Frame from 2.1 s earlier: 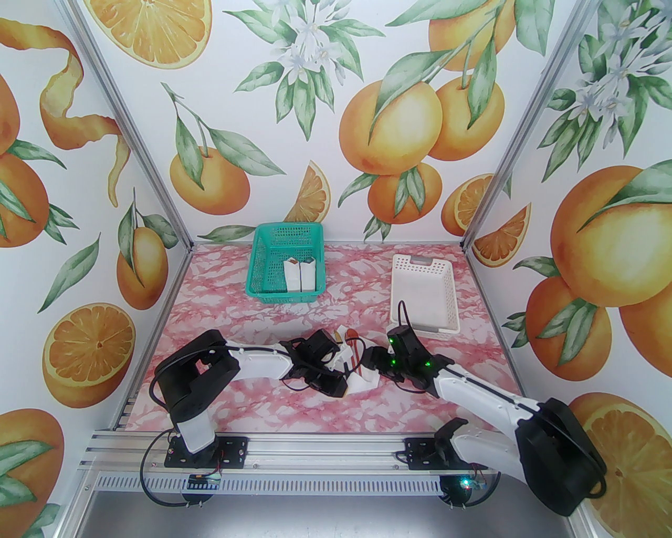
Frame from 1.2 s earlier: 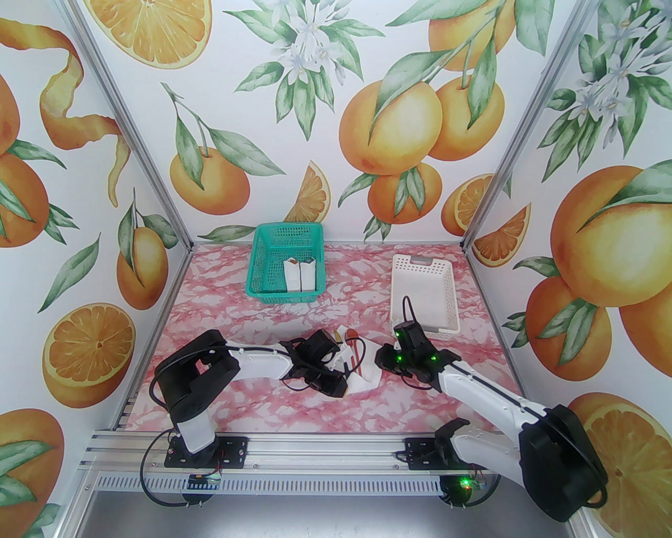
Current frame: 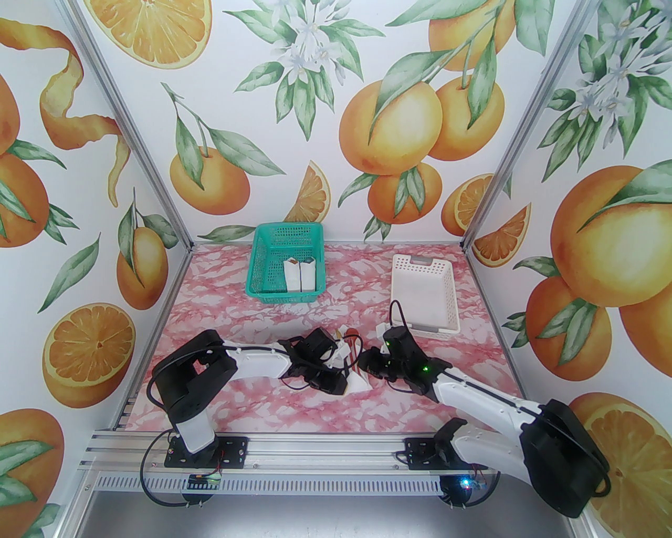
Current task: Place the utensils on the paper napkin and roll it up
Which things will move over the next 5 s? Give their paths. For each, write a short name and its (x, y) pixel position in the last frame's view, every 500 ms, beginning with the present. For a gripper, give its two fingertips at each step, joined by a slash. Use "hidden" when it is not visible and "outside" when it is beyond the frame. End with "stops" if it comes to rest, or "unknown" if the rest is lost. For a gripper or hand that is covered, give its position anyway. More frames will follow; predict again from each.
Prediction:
left gripper: (342, 393)/(345, 388) (342, 393)/(345, 388) (342, 393)/(345, 388) (337, 382)/(340, 375) (327, 358)/(328, 347) (326, 354)/(327, 343) (327, 353)/(328, 342) (330, 355)/(331, 346) (333, 361)/(333, 355) stops
right gripper: (358, 365)/(359, 360) (350, 366)/(351, 361) (342, 368)/(343, 363) stops

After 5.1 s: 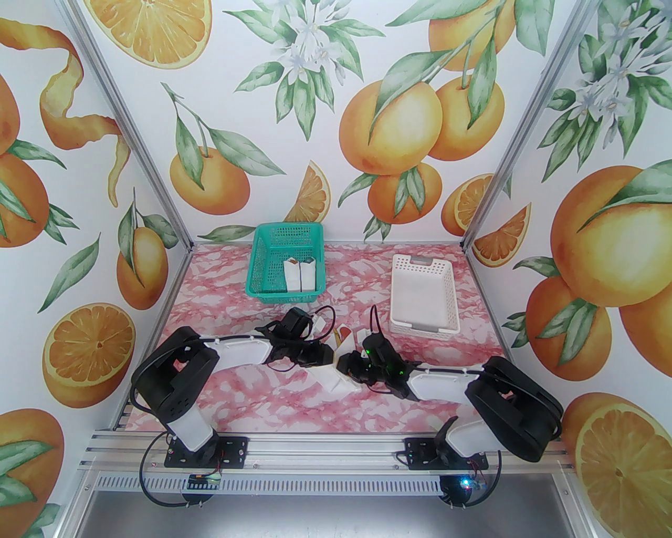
right gripper: (337, 367)/(338, 363) (337, 367)/(339, 361) (342, 370)/(344, 361) (352, 379)/(354, 369) (354, 388)/(356, 379) (353, 390)/(355, 382) (355, 392)/(357, 382) (353, 392)/(355, 382) (351, 393)/(353, 383) (354, 388)/(356, 378) (351, 378)/(352, 367)

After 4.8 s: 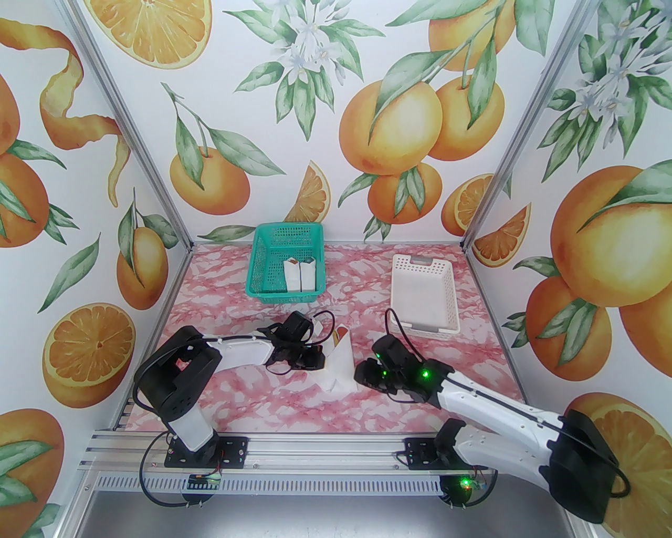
right gripper: (355, 379)/(357, 369) (344, 375)/(345, 365) (333, 371)/(333, 361) (329, 370)/(329, 360) (331, 371)/(331, 361) (334, 372)/(334, 364) (336, 373)/(336, 365) (335, 368)/(335, 359) (335, 364)/(335, 354) stops

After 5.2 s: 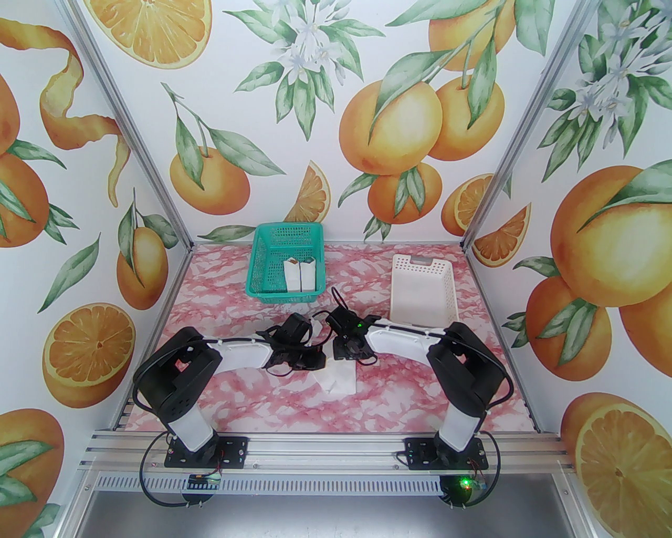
right gripper: (335, 359)/(335, 351) (335, 359)/(335, 350) (334, 357)/(334, 348) (337, 355)/(337, 345) (355, 364)/(358, 354) (353, 357)/(355, 348) (351, 351)/(353, 342) (350, 349)/(352, 340) (350, 349)/(352, 341) (352, 349)/(354, 340) (349, 358)/(351, 350)

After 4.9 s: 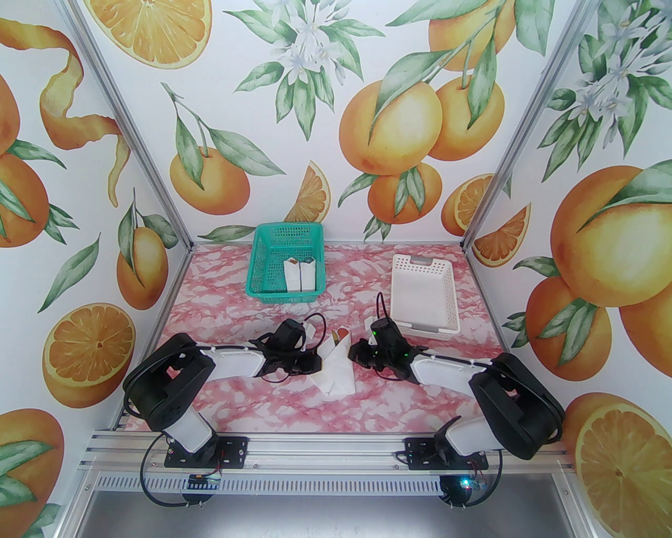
right gripper: (349, 357)/(351, 349) (350, 360)/(352, 351) (352, 368)/(354, 359) (353, 376)/(355, 367) (353, 382)/(355, 373) (353, 389)/(355, 379) (355, 393)/(357, 382) (356, 384)/(358, 373) (340, 377)/(340, 366) (332, 374)/(332, 364) (330, 375)/(330, 366)

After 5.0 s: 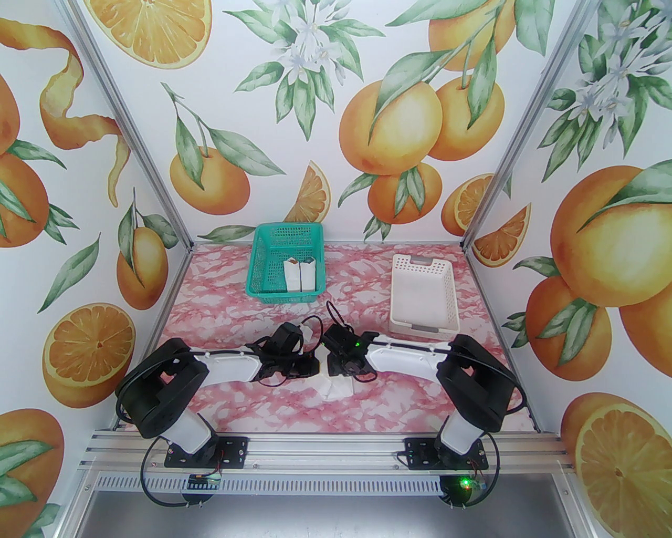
right gripper: (330, 375)/(330, 366) (333, 375)/(333, 367) (331, 359)/(331, 350) (327, 354)/(327, 345) (328, 356)/(328, 347) (329, 355)/(329, 346) (332, 352)/(332, 343) (348, 370)/(350, 359) (343, 390)/(346, 379) (346, 393)/(349, 384) (348, 396)/(350, 385)

